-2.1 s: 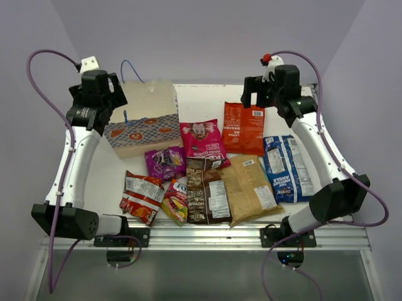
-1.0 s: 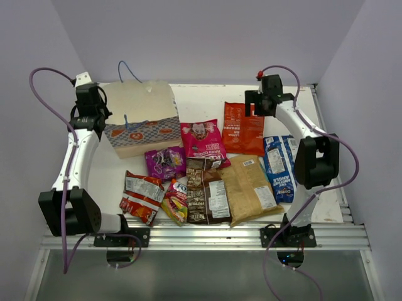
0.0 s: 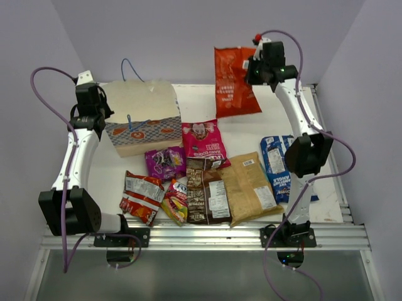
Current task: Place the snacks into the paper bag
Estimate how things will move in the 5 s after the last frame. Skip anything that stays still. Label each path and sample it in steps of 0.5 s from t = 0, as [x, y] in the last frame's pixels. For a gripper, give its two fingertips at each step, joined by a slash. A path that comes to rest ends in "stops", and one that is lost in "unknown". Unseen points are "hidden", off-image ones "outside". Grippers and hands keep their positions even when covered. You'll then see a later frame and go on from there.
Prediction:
checkered paper bag: [142, 118] [145, 117] [147, 116] [148, 115] [149, 114] [150, 114] stops
large orange-red chip bag: [236, 82] [169, 49] [142, 70] [154, 108] [155, 107] [155, 107] [155, 107] [154, 108] [151, 110] stops
pink chip bag: [204, 145] [205, 145] [205, 146] [206, 146] [207, 146] [209, 138] [209, 106] [173, 68] [154, 108] stops
robot's left gripper: [104, 108]/[104, 108] [108, 108]/[108, 108] [113, 107]/[113, 107] [115, 107]/[115, 107] [115, 107]/[115, 107] [115, 107]/[115, 107] [115, 107]/[115, 107] [116, 107]/[116, 107] [117, 107]/[117, 107] stops
robot's right gripper: [244, 81]/[245, 81] [182, 44]/[182, 44] [153, 68]/[153, 68] [145, 82]/[166, 71] [207, 139]/[226, 132] [210, 144]/[211, 144] [218, 81]/[220, 80] [167, 75]/[169, 74] [153, 91]/[173, 81] [205, 165]/[222, 153] [209, 184]/[224, 175]

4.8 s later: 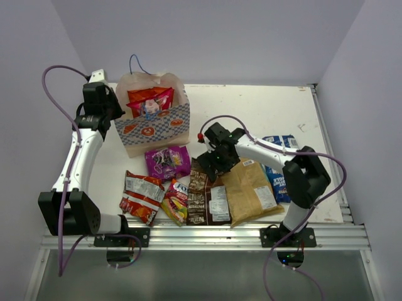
dark brown chip bag: [209, 192] [210, 187] [189, 111] [167, 64] [149, 74] [139, 91] [141, 100] stops
tan chip bag: [247, 187] [247, 187] [247, 187] [247, 187] [247, 187] [247, 187] [247, 188] [247, 189] [243, 180] [224, 92] [174, 53]
robot's right gripper: [211, 181]/[227, 170] [214, 183]/[215, 182] [210, 73]/[210, 73] [177, 50]/[177, 50] [146, 59]/[146, 58] [136, 87]/[154, 82] [198, 109]/[220, 103] [223, 191]/[243, 184] [232, 192]/[233, 192] [211, 84]/[211, 84] [163, 46]/[163, 46]

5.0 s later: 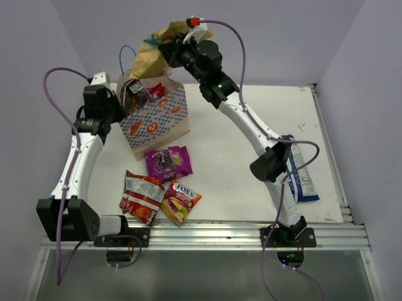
dark brown chip bag: [140, 103] [140, 107] [140, 116] [140, 117] stops
tan chip bag: [168, 50] [152, 69] [156, 94] [159, 95] [161, 96] [161, 97] [161, 97] [161, 97] [158, 99] [156, 101] [150, 104]
blue chip bag: [289, 169] [289, 169] [289, 169] [289, 169] [289, 169] [289, 170] [283, 167] [222, 58] [186, 47] [162, 55] [158, 93]
robot's right gripper: [161, 45]/[161, 45] [141, 65]/[142, 65] [147, 106]/[156, 99] [184, 72]/[210, 63] [251, 154]/[272, 154] [264, 159]/[285, 162] [272, 166]/[273, 166] [229, 69]/[230, 69] [164, 57]/[165, 57] [153, 45]/[154, 45] [151, 105]/[151, 105]

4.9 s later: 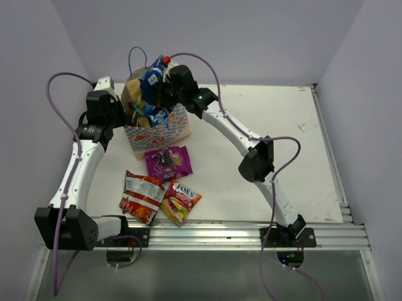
Fox's candy bag: [179, 202] [179, 202] [179, 202] [179, 202] [182, 195] [202, 147] [170, 99] [147, 93] [144, 106] stops
robot's right gripper: [150, 102]/[150, 102] [146, 110]/[162, 106] [182, 131]/[200, 117] [195, 203]/[206, 184] [183, 209]/[190, 196] [217, 171]/[219, 170] [190, 93]/[193, 91] [153, 95]/[156, 93] [148, 108]/[167, 93] [151, 151]/[162, 124] [160, 205]/[167, 185]

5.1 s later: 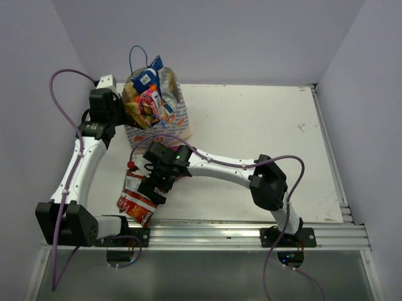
Fox's candy bag: [146, 107] [146, 107] [146, 107] [146, 108] [146, 108] [147, 109] [148, 110] [155, 115] stops
red Doritos bag: [141, 198] [143, 198] [167, 202] [185, 209] [191, 209] [209, 194] [229, 76] [163, 71] [146, 86] [142, 103] [142, 106]
robot's right gripper: [155, 204]/[162, 184] [141, 207]/[147, 187] [168, 193]/[168, 193] [184, 193]/[193, 178] [198, 200]/[211, 184] [217, 185]/[217, 185] [222, 77]/[222, 77] [162, 61]/[162, 61] [142, 71]/[142, 70] [148, 110]/[149, 110] [148, 110]/[165, 102]

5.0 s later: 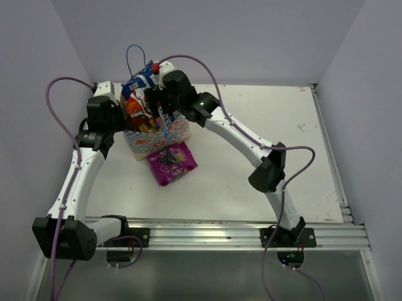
red Doritos bag: [142, 106] [142, 105] [141, 105] [139, 104] [140, 105] [140, 108] [140, 111] stops
purple candy bag: [171, 163] [171, 163] [171, 163] [171, 163] [204, 153] [164, 100] [145, 83] [150, 91] [154, 95] stops
robot's right gripper: [151, 108]/[170, 98] [193, 154]/[209, 138] [183, 168]/[198, 153] [176, 168]/[182, 162] [213, 152]/[214, 152] [180, 70]/[181, 69] [155, 89]/[156, 89] [160, 101]/[161, 100] [155, 117]/[168, 106] [152, 91]/[168, 79] [171, 90]/[188, 81]

